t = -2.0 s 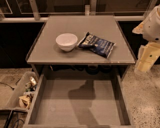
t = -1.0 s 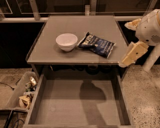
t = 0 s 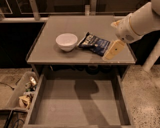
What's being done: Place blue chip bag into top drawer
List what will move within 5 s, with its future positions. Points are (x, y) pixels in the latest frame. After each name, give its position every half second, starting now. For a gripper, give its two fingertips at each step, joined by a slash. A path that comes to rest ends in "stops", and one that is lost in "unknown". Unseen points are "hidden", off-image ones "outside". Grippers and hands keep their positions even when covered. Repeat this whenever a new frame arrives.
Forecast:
robot gripper: (104, 59)/(112, 24) (98, 59)/(104, 27) (94, 58)/(100, 30) (92, 58)/(99, 31) (91, 58)/(99, 32) (91, 58)/(99, 34) (92, 58)/(99, 35) (92, 56)/(96, 40) (92, 53)/(95, 42) (92, 52)/(95, 43) (93, 49)/(96, 42)

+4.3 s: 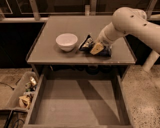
blue chip bag: (96, 47) (97, 46) (102, 45) (107, 43) (110, 47) (112, 55) (110, 61) (105, 66) (98, 76) (92, 86) (88, 89)
robot gripper: (92, 53)/(95, 43) (93, 50)/(96, 42) (98, 46)/(101, 40) (103, 44)/(106, 37) (106, 47)/(109, 39) (107, 55)/(111, 46) (105, 61)/(109, 51) (101, 67)/(105, 56) (95, 77)/(98, 68) (89, 88)/(91, 79) (86, 91)/(87, 83)

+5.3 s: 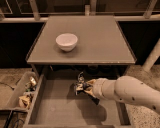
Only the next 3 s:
blue chip bag: (86, 89) (86, 91) (85, 95) (84, 97) (84, 99) (85, 98) (85, 96)
robot gripper: (84, 91)/(86, 83) (84, 92)/(85, 85) (83, 96)/(84, 88) (82, 99)/(84, 91) (82, 100)/(84, 93) (81, 104)/(86, 90) (79, 112)/(92, 83)

